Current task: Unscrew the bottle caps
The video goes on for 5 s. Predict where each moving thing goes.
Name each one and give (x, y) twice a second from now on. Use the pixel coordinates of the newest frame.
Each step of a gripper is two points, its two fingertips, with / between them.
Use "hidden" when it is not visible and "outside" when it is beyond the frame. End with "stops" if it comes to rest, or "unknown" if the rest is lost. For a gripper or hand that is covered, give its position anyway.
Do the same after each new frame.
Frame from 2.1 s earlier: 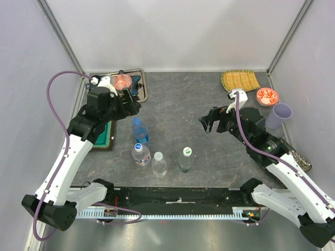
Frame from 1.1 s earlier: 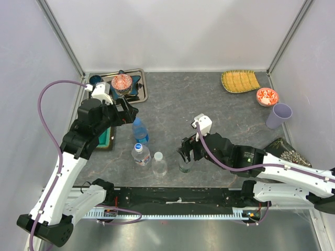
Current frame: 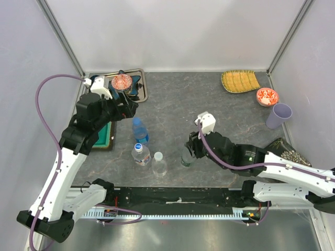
green-label plastic bottle: (188, 154) (197, 109) (178, 111) (177, 118) (175, 112) (172, 115) (172, 114) (176, 109) stops
robot's left gripper: (120, 106)/(137, 104) (152, 78)/(165, 82) (170, 88)/(175, 100) (180, 97)/(183, 110) (183, 104)/(182, 119) (186, 108)/(185, 120) (186, 109)/(186, 119) (184, 100)/(192, 111) (181, 95)/(190, 106) stops
robot's right gripper: (186, 143)/(192, 140) (213, 84)/(219, 85) (192, 89)/(195, 89) (187, 90)/(190, 90) (186, 87)/(189, 87) (184, 88)/(187, 87) (183, 89)/(189, 87) (204, 75)/(214, 77) (188, 86)/(200, 86) (187, 85)/(199, 85) (187, 82)/(194, 82)

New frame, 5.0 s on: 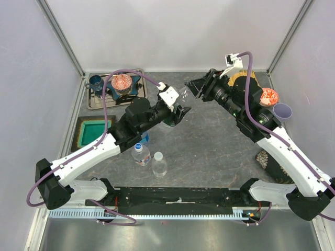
green-label plastic bottle: (175, 107) (173, 109) (171, 115) (170, 120) (172, 117) (175, 111) (178, 106) (178, 106) (178, 108) (178, 110) (175, 117)
robot's left gripper: (181, 96)/(191, 107) (181, 98)/(190, 110) (186, 108)/(185, 119) (186, 119)/(178, 129) (189, 113)/(183, 123) (190, 101)/(193, 112) (186, 96)/(195, 107) (185, 96)/(194, 107) (185, 97)/(194, 109) (189, 102)/(196, 114) (191, 114)/(185, 126)
robot's right gripper: (187, 82)/(194, 82) (187, 85)/(192, 85) (186, 90)/(189, 87) (185, 106)/(185, 100) (183, 104)/(190, 88) (194, 74)/(208, 71) (193, 74)/(206, 76) (192, 77)/(203, 79) (193, 81)/(198, 82) (194, 86)/(198, 86) (187, 97)/(188, 92)

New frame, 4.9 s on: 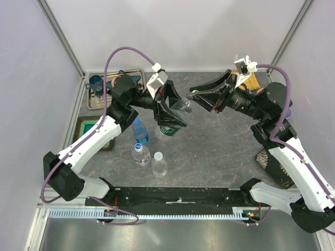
green-label plastic bottle: (175, 117) (174, 122) (175, 121) (177, 114) (176, 108) (163, 108) (161, 114) (159, 116) (159, 116) (159, 116) (168, 114)
white and green bottle cap: (195, 93) (191, 102) (192, 106) (195, 115) hidden hidden hidden hidden hidden (206, 125) (206, 125)
robot's left gripper: (191, 112)/(187, 124) (190, 121)/(181, 131) (190, 120)/(182, 129) (193, 113)/(185, 122) (191, 101)/(187, 112) (173, 99)/(176, 113) (170, 104)/(174, 117) (168, 106)/(172, 119) (168, 106)/(172, 118) (168, 106)/(172, 119) (180, 105)/(182, 117)
robot's right gripper: (188, 94)/(190, 90) (183, 107)/(183, 101) (185, 105)/(184, 99) (191, 116)/(188, 108) (217, 79)/(223, 79) (211, 125)/(216, 126) (210, 129)/(215, 130) (206, 124)/(211, 125) (204, 124)/(212, 125) (205, 113)/(218, 117) (203, 81)/(214, 79)

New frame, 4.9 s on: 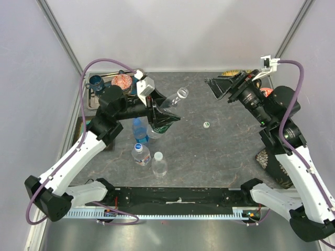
green-label plastic bottle: (166, 113) (176, 117) (178, 116) (184, 107) (201, 85) hidden hidden (210, 75) stops
robot's left gripper: (177, 105)/(180, 117) (191, 109)/(193, 120) (192, 107)/(195, 119) (188, 100)/(194, 116) (148, 87)/(164, 101) (145, 109)/(160, 121) stops
robot's right gripper: (206, 78)/(217, 77) (195, 91)/(205, 87) (194, 95)/(201, 92) (194, 93)/(198, 92) (214, 61)/(220, 63) (216, 58)/(221, 59) (215, 63)/(219, 64) (215, 62)/(221, 64) (212, 64)/(222, 67) (211, 63)/(222, 66) (209, 63)/(222, 67)

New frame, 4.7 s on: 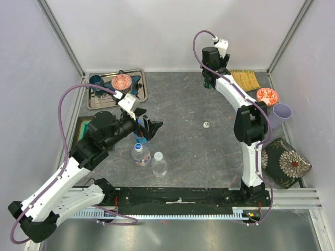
clear bottle with white cap: (159, 165) (159, 165) (159, 165) (159, 165) (159, 165) (159, 165) (159, 166) (169, 146) (178, 124) (169, 126) (168, 126)
robot's left gripper: (147, 110)/(162, 121) (147, 111)/(162, 122) (142, 109)/(158, 120) (132, 116)/(148, 122) (126, 119)/(143, 124) (126, 122)/(143, 126) (126, 123)/(142, 127) (130, 117)/(147, 122) (165, 99)/(174, 113) (179, 115)/(178, 130) (182, 123)/(181, 131)
robot's right gripper: (210, 63)/(222, 66) (208, 63)/(221, 67) (210, 73)/(226, 77) (195, 111)/(212, 110) (157, 158)/(172, 145) (154, 159)/(169, 146) (155, 158)/(161, 153) (181, 126)/(187, 123) (188, 106)/(194, 105) (183, 106)/(187, 104) (181, 106)/(185, 104)

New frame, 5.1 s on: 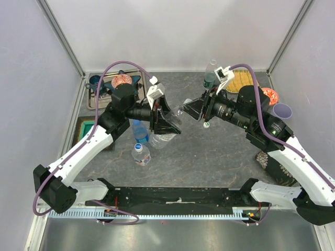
clear bottle with white cap: (168, 126) (175, 125) (171, 116) (170, 116) (169, 118) (171, 130) (171, 138) (171, 141) (172, 139) (173, 137) (174, 128)
robot's left gripper: (182, 124)/(181, 131) (186, 117)/(191, 126) (179, 109)/(186, 117) (177, 109)/(185, 117) (177, 111)/(185, 119) (182, 120)/(184, 130) (185, 142)/(177, 151) (184, 144)/(177, 152) (187, 138)/(182, 147) (186, 136)/(182, 146) (188, 123)/(188, 132)
robot's right gripper: (181, 107)/(186, 104) (189, 89)/(203, 89) (187, 89)/(200, 90) (186, 90)/(194, 90) (185, 93)/(190, 93) (182, 103)/(185, 99) (184, 129)/(183, 120) (183, 129)/(183, 121) (180, 126)/(182, 115) (180, 124)/(185, 105) (183, 98)/(195, 87)

